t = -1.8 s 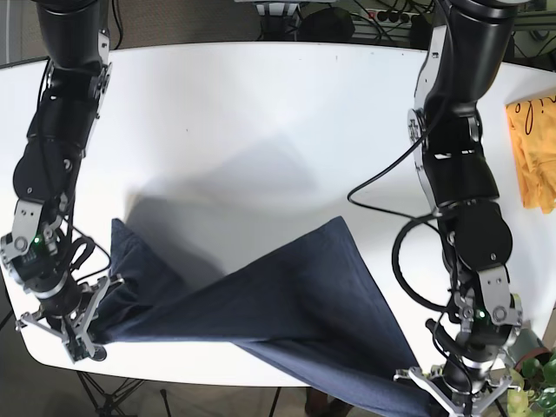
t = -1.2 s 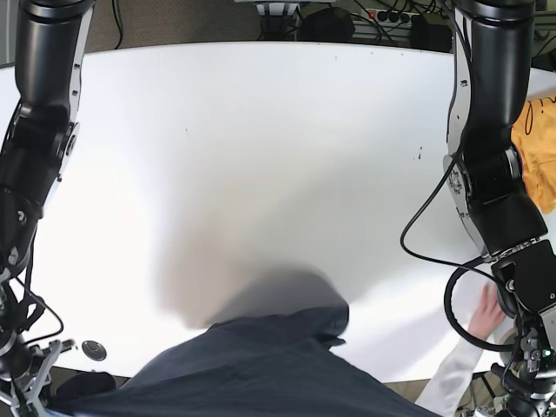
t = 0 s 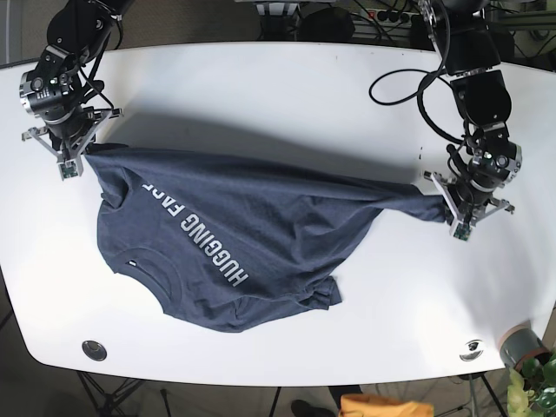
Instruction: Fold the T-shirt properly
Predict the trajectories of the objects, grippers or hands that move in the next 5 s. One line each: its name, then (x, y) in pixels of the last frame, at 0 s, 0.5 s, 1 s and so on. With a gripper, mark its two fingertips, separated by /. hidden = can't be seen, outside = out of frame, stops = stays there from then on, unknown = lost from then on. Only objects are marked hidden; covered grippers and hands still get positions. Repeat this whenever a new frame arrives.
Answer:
navy T-shirt: (235, 228) (252, 200) (264, 184) (276, 168) (278, 165) (278, 165) (278, 165) (279, 165) (272, 172) (264, 222) (261, 317)
robot's left gripper: (453, 223)/(451, 223) (480, 159)/(478, 158) (493, 130)/(491, 129) (498, 132)/(497, 132) (499, 133)/(497, 132) (501, 139)/(499, 138) (501, 139)/(499, 138) (501, 139)/(499, 138) (514, 161)/(512, 160) (522, 241)/(520, 241) (522, 378)/(520, 378)
robot's right gripper: (86, 153)/(83, 153) (102, 111)/(99, 112) (96, 76)/(93, 77) (114, 108)/(72, 115) (150, 183)/(111, 195) (184, 240)/(149, 254) (208, 252)/(176, 261) (223, 246)/(195, 255) (211, 246)/(209, 247) (161, 306)/(160, 306) outside

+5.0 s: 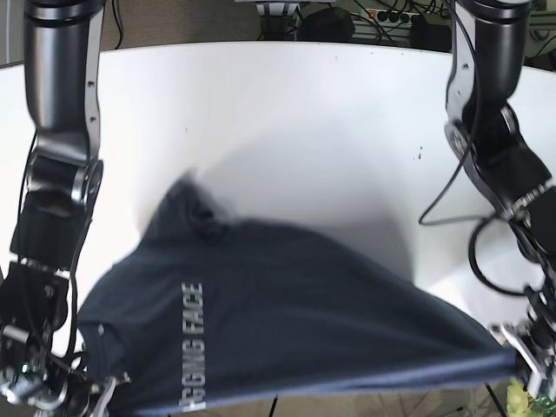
navy T-shirt: (261, 317) (313, 387) (274, 328) (285, 241) (284, 210) (282, 199) (279, 199) (275, 200) (271, 198) stops
robot's left gripper: (522, 378)/(520, 378) outside (523, 341)/(521, 340) (497, 229)/(495, 228) (503, 172)/(501, 171) (503, 176)/(501, 176) (503, 211)/(501, 211) (475, 236)/(473, 236) (474, 239)/(455, 234) (499, 260)/(469, 255) (463, 243)/(437, 236)
robot's right gripper: outside outside (72, 336)/(70, 336) (94, 220)/(92, 221) (117, 148)/(115, 149) (130, 107)/(128, 108) (132, 95)/(130, 96) (131, 93)/(129, 94) (130, 94)/(128, 94) (125, 99)/(98, 103) (134, 106)/(106, 112)

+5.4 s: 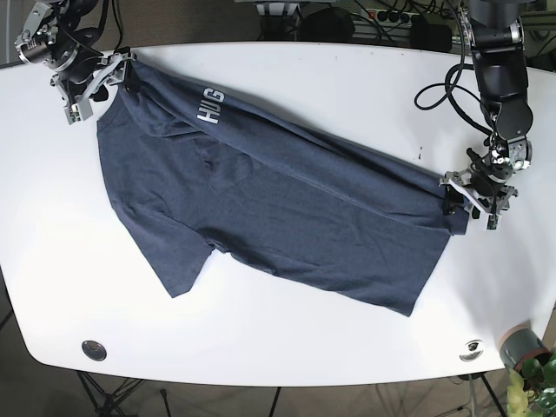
navy T-shirt: (270, 196) (277, 188) (285, 180) (287, 168) (295, 160) stops
robot's left gripper: (473, 221)/(448, 217) (456, 216)/(455, 216) (472, 165)/(471, 164) (469, 108)/(467, 108) (482, 95)/(481, 94) (482, 95)/(481, 94) (482, 96)/(481, 96) (482, 99)/(480, 99) (482, 99)/(480, 99) (481, 99)/(480, 99) (482, 104)/(481, 104)
robot's right gripper: (136, 91)/(108, 97) (136, 90)/(108, 95) (153, 91)/(132, 98) (165, 120)/(144, 131) (163, 145)/(142, 156) (186, 135)/(166, 147) (182, 138)/(157, 154) (185, 139)/(169, 149) (159, 153)/(157, 154) (142, 169)/(140, 170) (135, 179)/(116, 186)

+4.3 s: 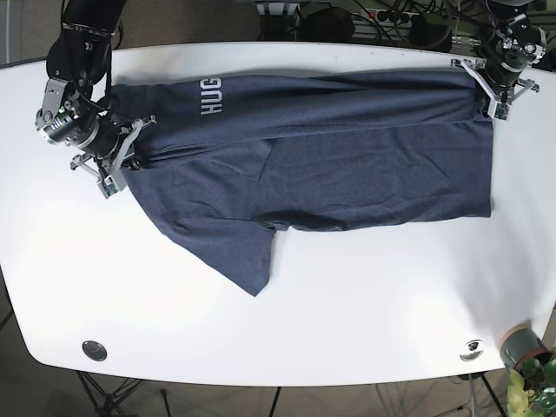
robot's left gripper: (482, 99)/(480, 99) (481, 100)/(480, 99) (485, 117)/(483, 117) (523, 161)/(495, 156) (531, 168)/(503, 165) (522, 189)/(493, 185) (521, 188)/(492, 184) (521, 202)/(493, 199) (519, 224)/(486, 229) (486, 227)/(455, 230) (467, 228)/(465, 228)
robot's right gripper: (142, 166)/(140, 167) (142, 177)/(131, 181) (144, 159)/(113, 172) (160, 139)/(129, 151) (145, 148)/(114, 158) (145, 215)/(115, 224) (171, 244)/(144, 249) (200, 230)/(175, 237) (190, 231)/(187, 231) stops

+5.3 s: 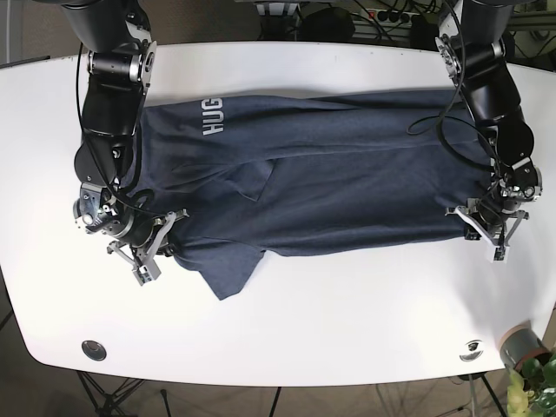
navy T-shirt: (301, 180) (294, 174) (291, 150) (287, 149) (285, 149) (285, 149) (285, 149) (281, 147) stops
robot's left gripper: (472, 237)/(470, 237) (480, 223)/(478, 222) (480, 178)/(478, 177) (491, 162)/(461, 154) (483, 171)/(454, 160) (474, 154)/(446, 143) (473, 151)/(445, 141) (472, 152)/(444, 141) (469, 147)/(442, 137) (470, 151)/(443, 141) (476, 179)/(446, 167)
robot's right gripper: (176, 248)/(174, 249) (136, 233)/(133, 234) (133, 184)/(131, 185) (160, 157)/(115, 178) (172, 204)/(134, 218) (191, 202)/(160, 209) (209, 202)/(194, 207) (179, 199)/(177, 200) (150, 161)/(148, 162) (148, 146)/(104, 154) (159, 158)/(116, 170)

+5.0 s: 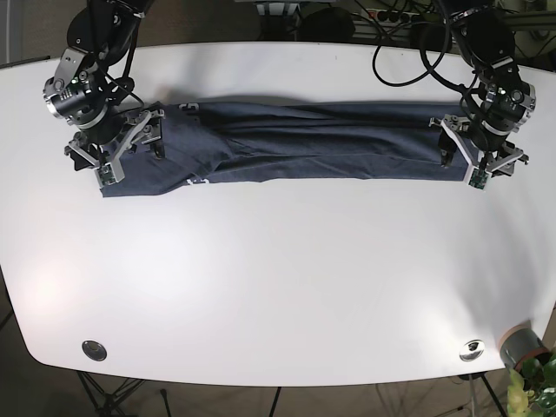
navy T-shirt: (278, 144) (278, 144) (272, 170) (267, 191) (267, 191) (266, 190) (267, 190) (262, 188) (228, 192) (220, 193) (217, 193)
robot's left gripper: (476, 179)/(446, 167) (465, 149)/(437, 138) (458, 160)/(431, 153) (452, 186)/(426, 180) (496, 187)/(464, 188) (470, 185)/(443, 190) (441, 196)/(429, 198) (438, 204)/(434, 204) (332, 211)/(328, 210) (280, 215)/(276, 214) (272, 210)/(246, 202)
robot's right gripper: (159, 158)/(116, 170) (181, 140)/(141, 153) (179, 164)/(143, 173) (174, 186)/(139, 193) (173, 185)/(137, 192) (171, 185)/(135, 193) (170, 185)/(134, 193) (177, 183)/(142, 191) stops

